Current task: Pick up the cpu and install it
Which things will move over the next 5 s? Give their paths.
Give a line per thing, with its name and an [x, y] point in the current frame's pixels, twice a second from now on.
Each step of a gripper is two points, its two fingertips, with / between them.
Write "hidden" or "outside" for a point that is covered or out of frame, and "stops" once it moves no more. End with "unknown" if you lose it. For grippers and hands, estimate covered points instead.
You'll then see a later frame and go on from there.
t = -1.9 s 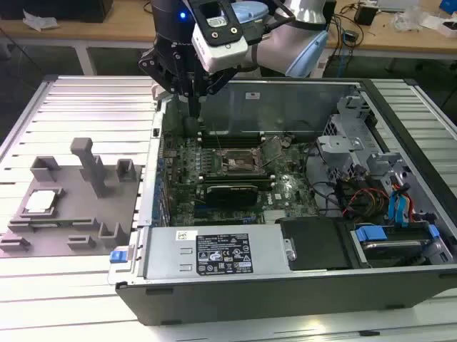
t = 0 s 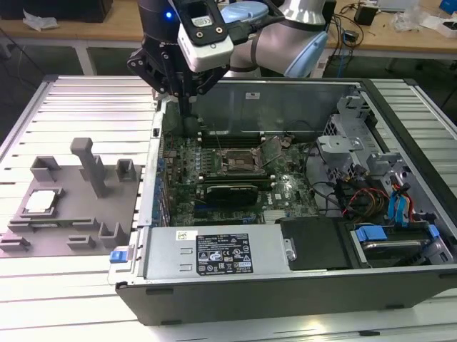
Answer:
gripper: [186, 115]/[185, 115] [181, 115]/[180, 115] [176, 115]/[175, 115] [171, 115]/[170, 115] [164, 115]/[164, 115] [159, 115]/[159, 115] [154, 115]/[154, 115] [146, 115]/[145, 115] [138, 116]/[137, 116] [132, 118]/[132, 118] [125, 119]/[124, 119]

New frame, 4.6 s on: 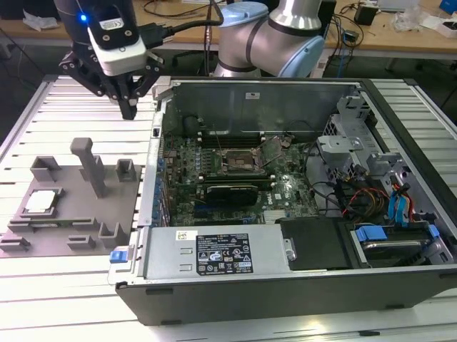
gripper: [131, 118]/[130, 118] [123, 119]/[123, 119] [115, 119]/[115, 119] [105, 120]/[105, 120] [93, 120]/[93, 120] [83, 120]/[82, 120] [73, 121]/[73, 121] [64, 121]/[63, 121] [53, 121]/[53, 121] [44, 125]/[43, 125] [40, 129]/[40, 129]

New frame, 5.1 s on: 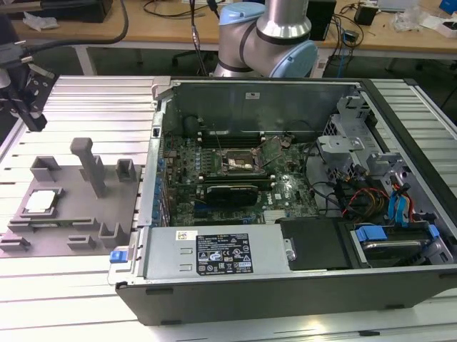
gripper: [40, 130]/[40, 130] [39, 133]/[39, 133] [39, 135]/[39, 135] [39, 139]/[39, 139] [40, 143]/[39, 143] [34, 147]/[33, 147] [31, 151]/[30, 151] [29, 153]/[29, 153] stops

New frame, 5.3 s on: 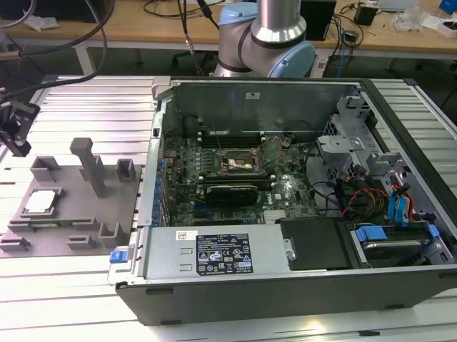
gripper: [25, 155]/[25, 155] [23, 155]/[23, 155] [21, 155]/[21, 155] [19, 156]/[19, 156] [19, 159]/[19, 159] [20, 162]/[20, 162] [21, 167]/[21, 167] [22, 172]/[21, 172] [22, 177]/[22, 177] [24, 182]/[24, 182] [26, 187]/[26, 187]

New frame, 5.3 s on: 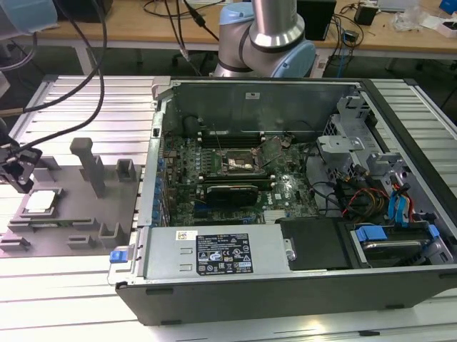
gripper: [28, 190]/[28, 190] [31, 195]/[31, 195] [33, 198]/[33, 198] [33, 199]/[33, 199] [36, 199]/[36, 199] [38, 200]/[37, 200] [38, 200]/[37, 200] [43, 201]/[32, 200] [49, 200]/[25, 200] stops

